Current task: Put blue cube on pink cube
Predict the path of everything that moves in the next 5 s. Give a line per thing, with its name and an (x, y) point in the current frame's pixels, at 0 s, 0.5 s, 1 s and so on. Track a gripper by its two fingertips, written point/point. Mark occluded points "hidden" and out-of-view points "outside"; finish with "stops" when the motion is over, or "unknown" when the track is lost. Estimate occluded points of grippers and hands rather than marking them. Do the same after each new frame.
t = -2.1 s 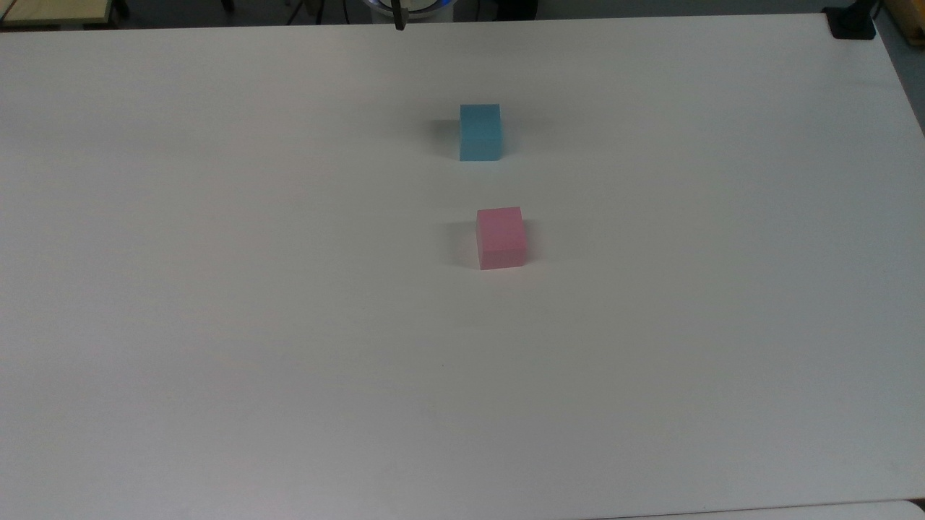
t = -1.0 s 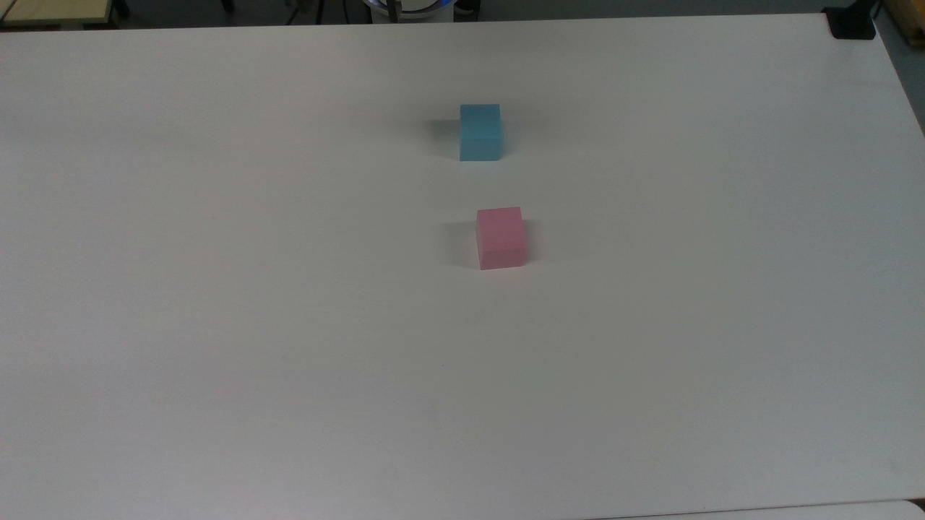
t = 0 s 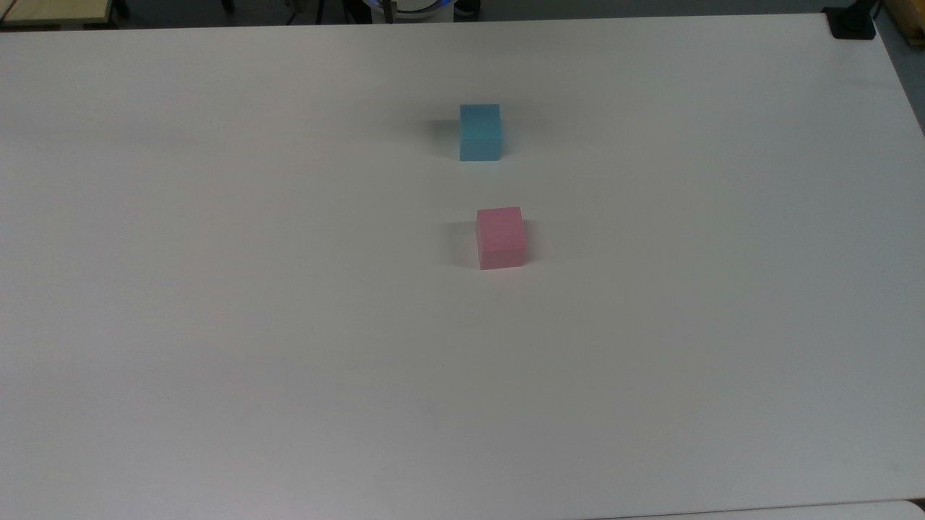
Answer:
black two-finger gripper: (301, 13)/(389, 23) (301, 10)/(389, 18) (301, 10)/(389, 16) (296, 10)/(384, 16) (295, 11)/(383, 13) (324, 22)/(411, 14) (368, 32)/(449, 22) (417, 59)/(491, 53) (447, 85)/(515, 79) (454, 117)/(519, 113) (451, 129)/(513, 124)

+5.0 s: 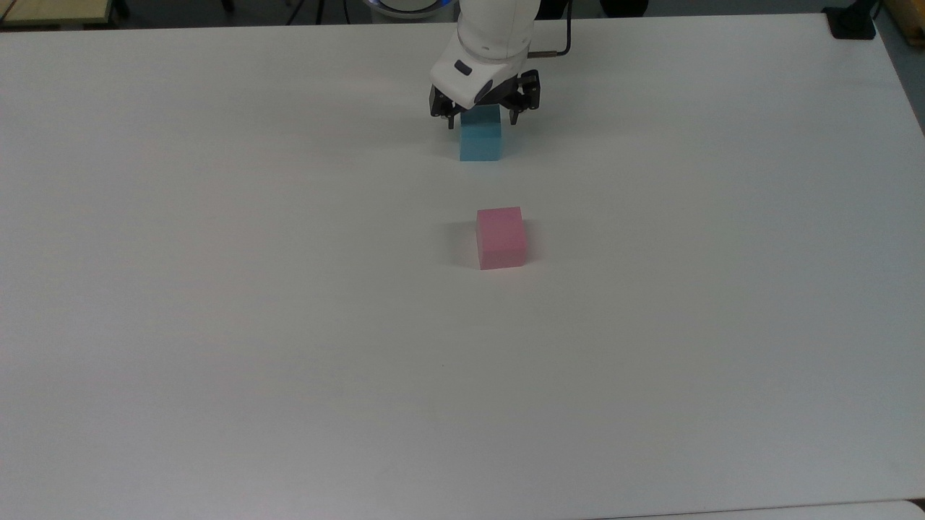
blue cube: (480, 133) (479, 136) (478, 144) (477, 152) (470, 140) (471, 140) (491, 161) (502, 191) (505, 211) stops
black two-finger gripper: (451, 129)/(513, 124) (453, 133)/(506, 130) (456, 140)/(501, 139) (453, 149)/(504, 150) (442, 137)/(498, 137) (443, 137)/(500, 137) (463, 158)/(518, 158) (477, 186)/(528, 186) (480, 205)/(531, 206) (472, 205)/(527, 209) (462, 201)/(531, 211)

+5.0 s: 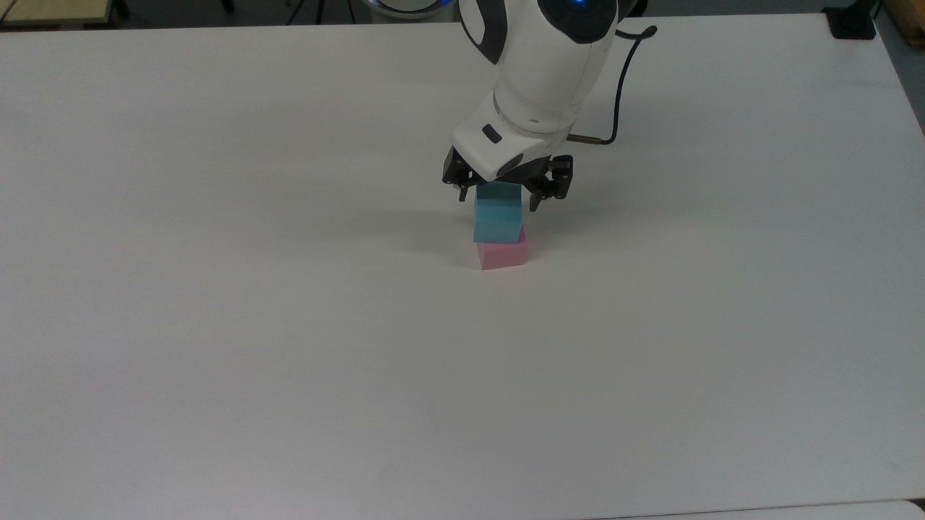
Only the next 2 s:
black two-finger gripper: (461, 201)/(532, 211) (406, 156)/(484, 176) (305, 65)/(393, 94) outside outside

